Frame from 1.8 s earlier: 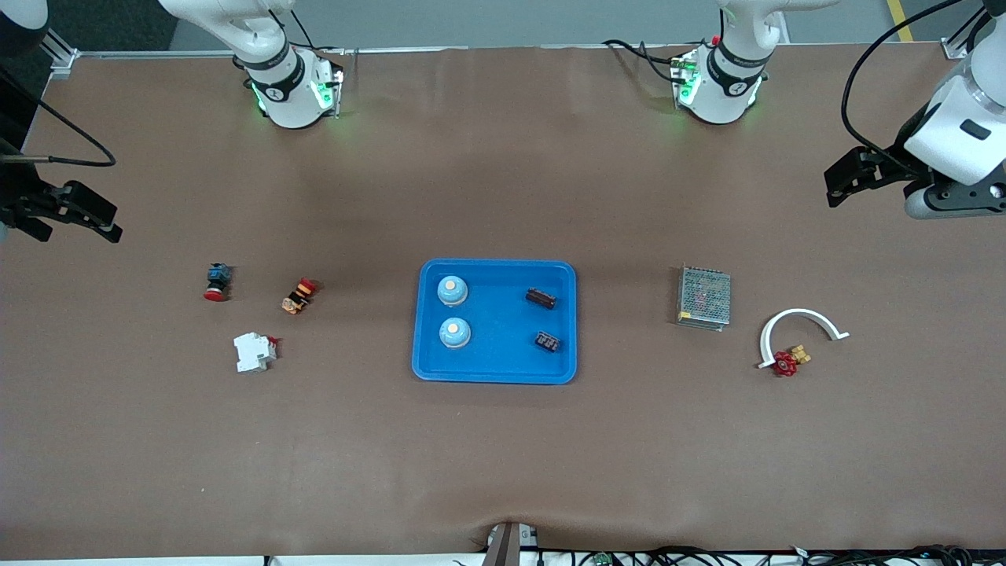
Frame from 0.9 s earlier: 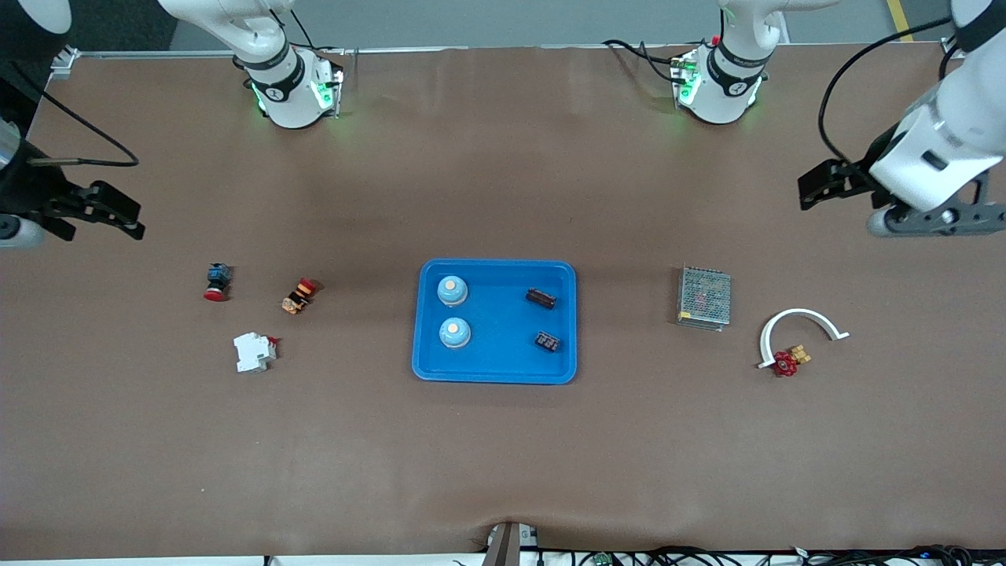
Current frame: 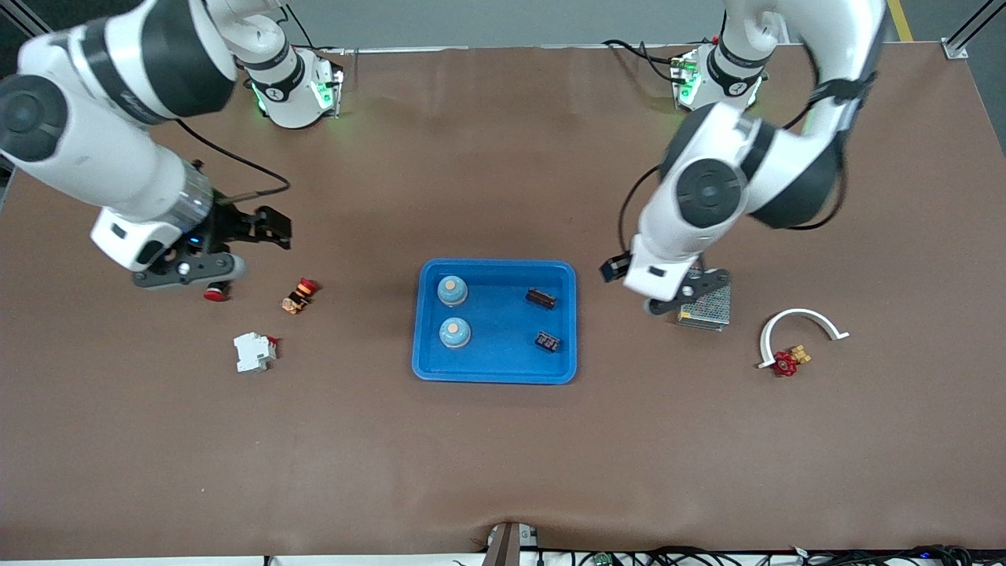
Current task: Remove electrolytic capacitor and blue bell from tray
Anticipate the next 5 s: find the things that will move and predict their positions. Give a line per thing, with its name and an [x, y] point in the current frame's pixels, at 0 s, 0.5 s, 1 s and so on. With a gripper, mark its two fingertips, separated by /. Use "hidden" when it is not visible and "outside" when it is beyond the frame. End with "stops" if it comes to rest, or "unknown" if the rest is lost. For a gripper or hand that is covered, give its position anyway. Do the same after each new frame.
robot's left gripper: [620, 274]/[666, 254] [545, 291]/[575, 262] [534, 304]/[553, 276] [533, 308]/[549, 284] [534, 308]/[545, 290] [537, 315]/[544, 305] [586, 315]/[595, 303] [653, 314]/[663, 303] [728, 299]/[739, 289] [759, 288]/[770, 280] [765, 287]/[775, 280]
robot's right gripper: [228, 252]/[283, 242] [315, 283]/[367, 280] [360, 310]/[408, 309] [394, 323]/[439, 323] [418, 331]/[461, 330] [426, 339]/[468, 338] [433, 336]/[473, 334] stops

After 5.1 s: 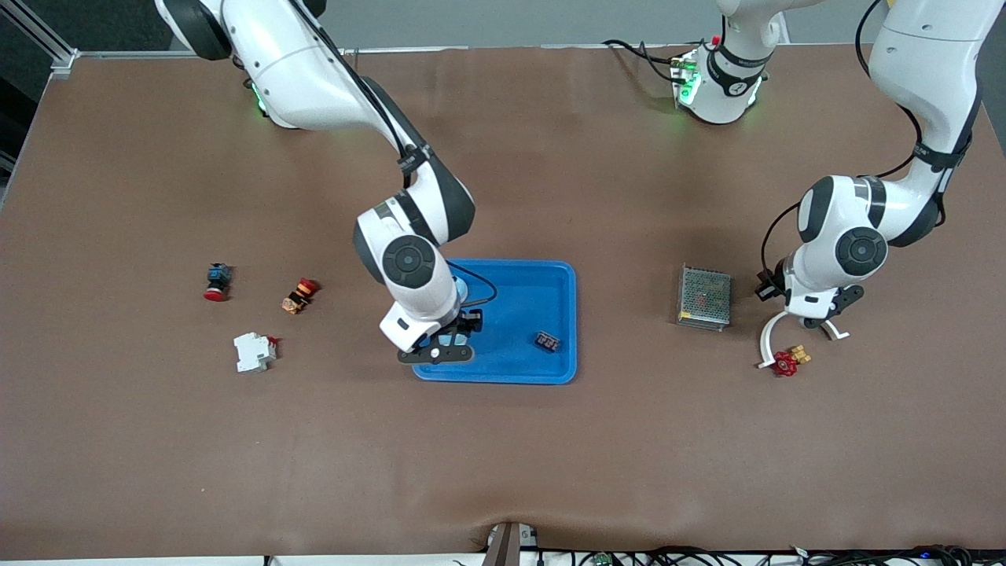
blue bell: [453, 333] [371, 354] [292, 366] [226, 369] [187, 372] [189, 368] [200, 370] stops
robot's left gripper: [764, 288]/[774, 281] [755, 295]/[779, 279] [752, 311]/[785, 288] [705, 327]/[735, 296] [632, 338]/[657, 303] [567, 341]/[590, 305] [542, 352]/[561, 319] [538, 355]/[554, 328] [541, 350]/[549, 336] [555, 353]/[562, 340] [630, 345]/[639, 332]
robot's right gripper: [434, 334]/[465, 333] [357, 356]/[390, 346] [272, 372]/[302, 354] [205, 380]/[230, 354] [175, 388]/[193, 358] [179, 384]/[194, 355] [190, 384]/[204, 356] [188, 387]/[205, 354] [184, 386]/[205, 346] [202, 361]/[238, 324] [298, 315]/[346, 296]

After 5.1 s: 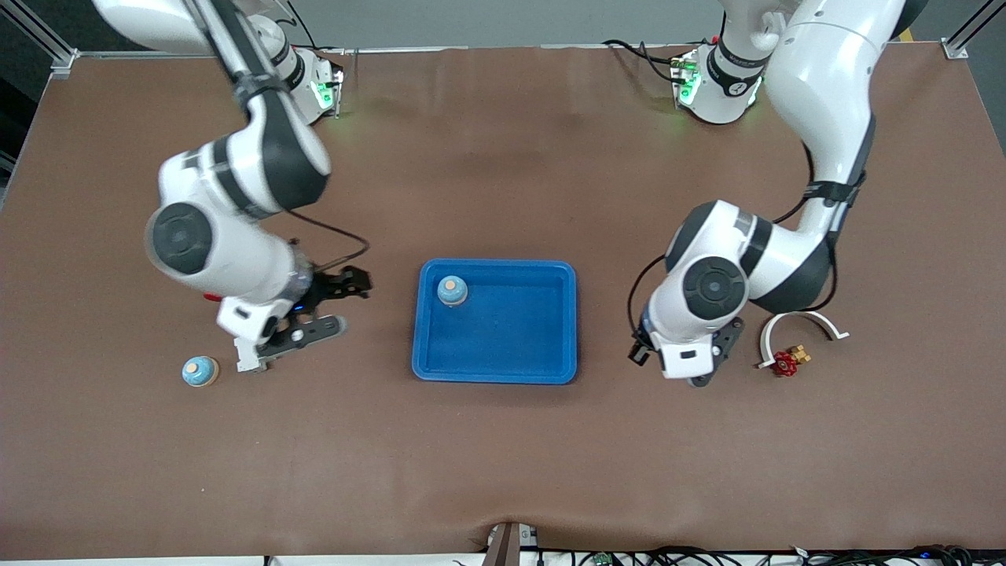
blue bell: [451, 289] [451, 289] hidden hidden hidden hidden [451, 289] [451, 289] hidden [359, 285] [285, 294]
robot's left gripper: [642, 344]/[651, 331] [732, 331]/[742, 319] [800, 320]/[811, 309] [822, 334]/[832, 323] [809, 345]/[818, 335] [805, 345]/[815, 334] [804, 339]/[814, 328] [803, 336]/[812, 325] [800, 347]/[825, 318] [808, 359]/[837, 328] [802, 360]/[837, 332]
robot's right gripper: [319, 309]/[367, 293] [401, 288]/[449, 288] [422, 291]/[465, 299] [425, 294]/[466, 303] [434, 286]/[473, 294] [438, 288]/[476, 295] [445, 291]/[472, 296] [445, 291]/[472, 296] [425, 285]/[454, 289] [335, 283]/[368, 278] [250, 301]/[280, 287]

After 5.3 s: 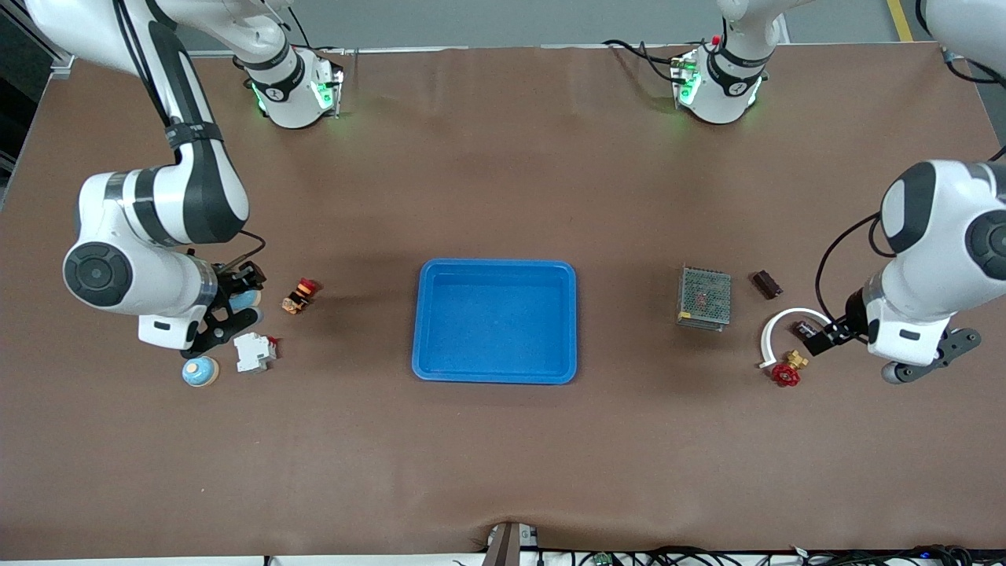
robot's left gripper: [812, 348]/[855, 323] [806, 309]/[862, 289] [804, 288]/[867, 272] [822, 254]/[892, 245] [831, 220]/[901, 208] [844, 197]/[915, 187] [847, 181]/[916, 172] [830, 174]/[901, 167] stops
robot's right gripper: [227, 302]/[257, 285] [224, 298]/[251, 279] [224, 294]/[249, 276] [236, 300]/[260, 282] [246, 304]/[269, 287] [242, 306]/[273, 284] [242, 311]/[278, 289] [220, 316]/[263, 294] [175, 313]/[232, 291] [129, 296]/[197, 291] [115, 286]/[185, 282]

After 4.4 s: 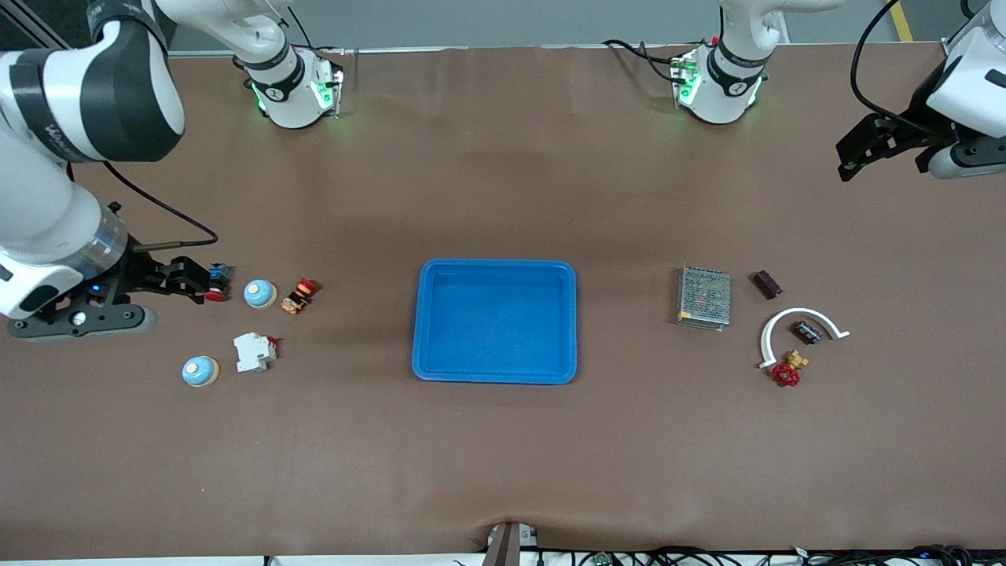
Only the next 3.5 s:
robot's right gripper: [132, 305]/[199, 298] [125, 288]/[193, 284] [53, 258]/[121, 259] [48, 242]/[114, 244] [54, 235]/[118, 236] [49, 236]/[113, 238] stops

